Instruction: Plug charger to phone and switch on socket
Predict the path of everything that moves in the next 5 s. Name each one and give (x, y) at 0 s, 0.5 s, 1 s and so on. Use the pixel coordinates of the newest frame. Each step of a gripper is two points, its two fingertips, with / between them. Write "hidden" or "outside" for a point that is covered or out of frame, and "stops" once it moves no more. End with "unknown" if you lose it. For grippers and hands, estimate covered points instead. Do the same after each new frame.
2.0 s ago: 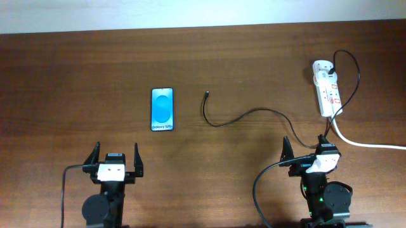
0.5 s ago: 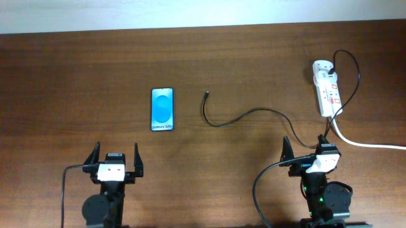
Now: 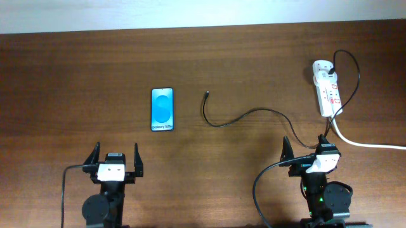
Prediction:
robot's left gripper: (99, 144)/(135, 145) (99, 144)/(135, 145) (99, 144)/(135, 145) (99, 144)/(135, 145) (99, 144)/(135, 145) (105, 142)/(141, 145) (104, 137)/(141, 141) (108, 107)/(144, 117) (132, 88)/(160, 95) (141, 93)/(167, 98) (136, 90)/(165, 90)

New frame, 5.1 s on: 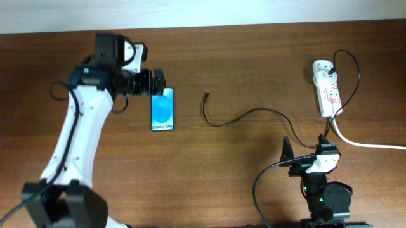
blue-screen Galaxy smartphone: (162, 110) (162, 110) (162, 110) (162, 110) (163, 109) (163, 109) (166, 104) (175, 103) (178, 100) (184, 98) (189, 95)
robot's left gripper: (134, 85)/(164, 84) (141, 91)/(170, 90) (151, 107)/(178, 104) (148, 107)/(176, 105) (150, 107)/(177, 107) (153, 107)/(174, 107) (154, 100)/(176, 99) (168, 101)/(187, 95) (172, 105)/(186, 87) (180, 106)/(190, 85) (186, 102)/(194, 79)

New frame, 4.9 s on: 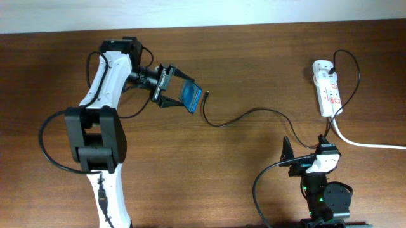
blue-screen Galaxy smartphone: (188, 95) (189, 94) (189, 94) (188, 95) (187, 96) (186, 99) (197, 107) (201, 109) (203, 110) (203, 110) (205, 114)
robot's left gripper: (185, 103)/(193, 81) (186, 102)/(194, 79) (186, 102)/(194, 79) (184, 104)/(193, 81) (184, 104)/(192, 82) (181, 108)/(190, 87) (191, 117)/(203, 98) (193, 117)/(204, 97) (196, 118)/(208, 99) stops
robot's right gripper: (286, 137)/(319, 136) (286, 137)/(319, 136) (281, 136)/(313, 131) (276, 129)/(307, 121) (265, 114)/(293, 109) (252, 105)/(272, 111) (218, 110)/(233, 117) (207, 114)/(222, 121) (209, 113)/(218, 117) (205, 111)/(213, 113) (209, 113)/(210, 113)

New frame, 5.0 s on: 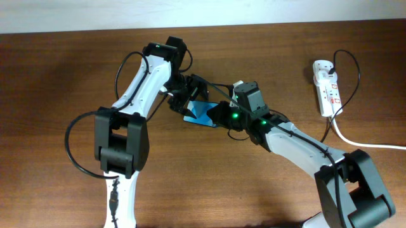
blue-screen Galaxy smartphone: (205, 114) (213, 108) (226, 78) (237, 49) (246, 28) (239, 30) (232, 31) (229, 33) (221, 40) (201, 55) (177, 57)
robot's left gripper: (196, 117)/(208, 99) (201, 104)/(201, 104) (212, 68)/(213, 66) (214, 64)/(214, 57) (215, 37)/(216, 26) (220, 34)/(221, 19) (226, 30)/(227, 22) (228, 27)/(228, 25) (227, 27)/(227, 25) (201, 48)/(201, 47) (176, 51)/(176, 50)
robot's right gripper: (209, 113)/(210, 113) (218, 108)/(218, 108) (234, 78)/(234, 79) (245, 51)/(246, 51) (251, 34)/(251, 34) (232, 38)/(232, 38) (233, 38)/(233, 39) (233, 39)/(233, 39) (235, 28)/(233, 43) (245, 34)/(254, 56) (239, 64)/(254, 75)

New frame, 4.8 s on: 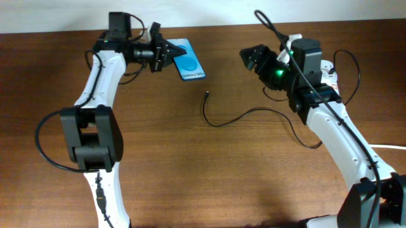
blue-screen Galaxy smartphone: (187, 60) (166, 55) (157, 58) (150, 60) (150, 61) (150, 62) (152, 62) (172, 63) (190, 65) (193, 64) (193, 63)
black charger cable: (282, 115) (282, 115) (282, 115) (282, 115) (282, 115) (282, 115) (283, 113) (293, 116) (298, 118) (288, 119) (276, 119)
robot's left gripper: (185, 53)/(185, 52) (163, 49)/(163, 48) (148, 48)/(149, 47) (148, 54)/(148, 53) (148, 56)/(148, 55) (148, 57)/(148, 56) (151, 56)/(151, 55) (174, 55)/(174, 54) (193, 58)/(193, 57) (195, 57)/(195, 56) (195, 55)/(195, 54)
robot's right gripper: (242, 53)/(256, 67) (225, 64)/(241, 72) (208, 86)/(219, 91) (205, 96)/(214, 99) (199, 98)/(208, 101) (203, 98)/(203, 98) (205, 98)/(205, 98) (229, 79)/(230, 79) (247, 92)/(247, 92) (234, 108)/(235, 108) (199, 106)/(199, 106)

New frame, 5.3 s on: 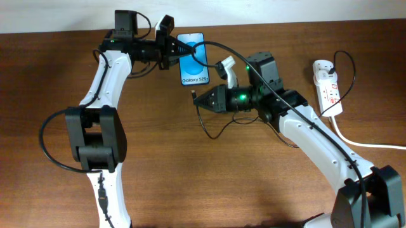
blue-screen Galaxy smartphone: (193, 59) (193, 50) (193, 50) (194, 50) (194, 50) (194, 49) (194, 48) (195, 47) (198, 47) (203, 50) (204, 58)
robot's left gripper: (195, 51)/(195, 50) (195, 42)/(194, 41) (195, 42)/(194, 41) (195, 42)/(194, 41) (196, 42)/(196, 41) (196, 41)/(196, 40) (196, 41)/(196, 40) (198, 39)/(198, 38) (198, 39)/(198, 38) (206, 43)/(206, 42) (206, 54)/(206, 53)
robot's right gripper: (195, 102)/(195, 102) (197, 94)/(197, 94) (197, 90)/(197, 90) (199, 88)/(199, 88) (199, 88)/(199, 88) (200, 88)/(200, 88) (199, 86)/(199, 86) (201, 84)/(201, 84) (201, 82)/(202, 82) (206, 82)/(215, 83) (254, 74)/(262, 80)

